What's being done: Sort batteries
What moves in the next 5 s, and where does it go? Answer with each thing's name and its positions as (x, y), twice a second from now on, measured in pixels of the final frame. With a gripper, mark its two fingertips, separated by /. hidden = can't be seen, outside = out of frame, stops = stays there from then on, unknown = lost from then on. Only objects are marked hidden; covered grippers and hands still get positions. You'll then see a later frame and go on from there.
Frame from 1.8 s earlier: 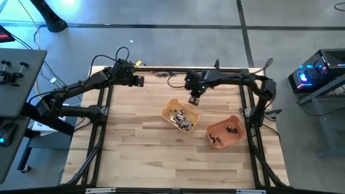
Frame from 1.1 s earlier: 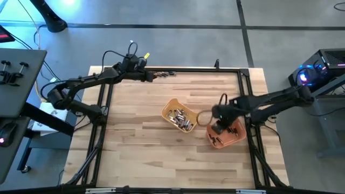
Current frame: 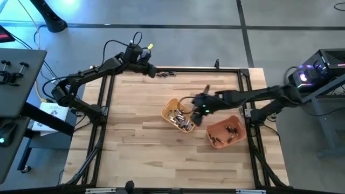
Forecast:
robot's left gripper: (160, 71)/(160, 71) (156, 81)/(156, 81) (152, 91)/(152, 91) (152, 93)/(152, 93) stops
robot's right gripper: (191, 117)/(194, 112) (176, 119)/(180, 114) (176, 119)/(179, 113) (176, 122)/(178, 117) (177, 121)/(179, 118) (179, 123)/(180, 120) (177, 120)/(177, 120) (174, 116)/(174, 116) (176, 124)/(177, 119) (178, 124)/(179, 121) (177, 118)/(177, 117)

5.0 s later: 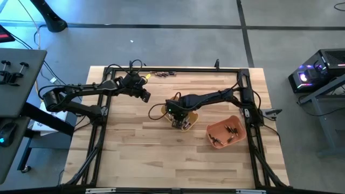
black and copper battery: (158, 75) (158, 75) (158, 75) (158, 75) (158, 75) hidden hidden hidden hidden hidden (163, 87)
robot's left gripper: (150, 94)/(150, 94) (151, 93)/(151, 93) (153, 88)/(153, 88) (154, 82)/(154, 82) (151, 72)/(151, 72) (159, 70)/(159, 70) (158, 72)/(159, 74) (156, 76)/(158, 80) (155, 81)/(155, 82) (162, 83)/(162, 83) (154, 80)/(154, 80)
robot's right gripper: (177, 118)/(177, 117) (182, 109)/(182, 108) (214, 133)/(214, 132) (221, 138)/(227, 133) (200, 103)/(207, 99) (199, 93)/(207, 91) (200, 93)/(207, 90) (199, 92)/(206, 89) (198, 91)/(205, 88) stops

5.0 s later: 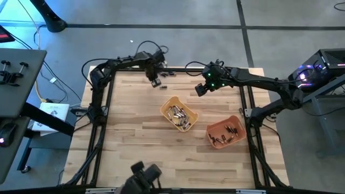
yellow plastic bin: (180, 114) (180, 114) (180, 114) (180, 114) (180, 114) (180, 114) (181, 114) (180, 114) (167, 124) stops
black and copper battery: (163, 87) (163, 91) (163, 94) (163, 96) (163, 96) hidden hidden (175, 108) (164, 120) (159, 120) (158, 122)
black and copper battery: (182, 111) (182, 111) (182, 111) (182, 111) (182, 111) (183, 111) (183, 112) (183, 112) (170, 120) (167, 119) (164, 119)
gray battery: (163, 74) (163, 74) hidden (169, 81) (168, 83) hidden hidden (168, 83) stops
black and copper battery: (165, 74) (165, 74) hidden (172, 84) stops
robot's left gripper: (154, 80)/(154, 80) (147, 70)/(147, 70) (153, 73)/(153, 73) (169, 74)/(169, 74) (160, 76)/(160, 76) (156, 95)/(156, 95) (170, 91)/(170, 91) (149, 85)/(149, 85) (146, 102)/(146, 102) (148, 108)/(148, 108) (151, 114)/(151, 114)
robot's right gripper: (197, 90)/(203, 87) (192, 91)/(198, 89) (192, 91)/(198, 89) (192, 92)/(197, 90) (192, 91)/(197, 89) (192, 89)/(197, 87) (191, 90)/(197, 88) (194, 108)/(195, 108) (178, 123)/(179, 123) (171, 110)/(171, 110) (178, 111)/(178, 111)

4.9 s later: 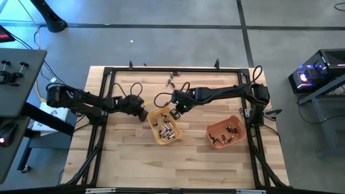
yellow plastic bin: (164, 126) (172, 129) (175, 131) stops
black and copper battery: (156, 121) (166, 125) (171, 129) (173, 130) (173, 130) (173, 131) (173, 131) (172, 132) (175, 129) stops
black and copper battery: (164, 119) hidden hidden (177, 122) (178, 122) (179, 121) (180, 121) (178, 122) (177, 122) hidden hidden
robot's left gripper: (149, 114)/(149, 114) (162, 114)/(162, 114) (166, 111)/(166, 111) (165, 109)/(165, 109) (164, 100)/(164, 100) (144, 107)/(144, 107) (145, 107)/(145, 107) (145, 108)/(145, 108) (145, 108)/(145, 108) (145, 105)/(145, 105) (145, 105)/(145, 105)
robot's right gripper: (178, 110)/(178, 110) (178, 121)/(178, 121) (184, 130)/(184, 130) (183, 117)/(183, 117) (191, 110)/(191, 110) (190, 109)/(190, 109) (190, 114)/(196, 115) (192, 117)/(199, 119) (202, 122)/(203, 122) (201, 111)/(201, 111) (219, 133)/(221, 133)

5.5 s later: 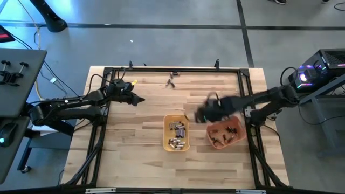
black and copper battery: (172, 85) hidden hidden hidden hidden hidden hidden hidden (177, 82) (181, 81) (185, 80)
robot's right gripper: (203, 121)/(211, 121) (180, 87)/(186, 86) (170, 84)/(175, 82) (171, 85)/(176, 82) (171, 84)/(176, 82) (171, 85)/(176, 82) (174, 84)/(177, 82) (174, 84)/(178, 82) (174, 84)/(176, 83) (178, 83)/(178, 83) (184, 75)/(184, 75)

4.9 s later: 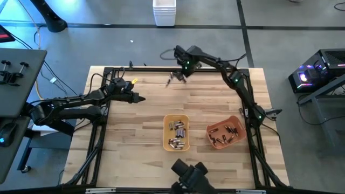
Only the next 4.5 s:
black and copper battery: (184, 80) (188, 78) (193, 75) stops
black and copper battery: (176, 74) (179, 77) (182, 79) (185, 86) (187, 94) (189, 100) (190, 105) (191, 108) stops
dark battery: (171, 75) (171, 75) (171, 75) (171, 75) (171, 75) (174, 77) (178, 79) (182, 80) stops
robot's right gripper: (187, 78)/(187, 78) (174, 72)/(174, 72) (178, 75)/(178, 75) (180, 74)/(180, 74) (167, 72)/(167, 72) (174, 76)/(174, 76) (167, 76)/(167, 76) (167, 77)/(167, 77) (156, 67)/(156, 67) (156, 78)/(156, 78)

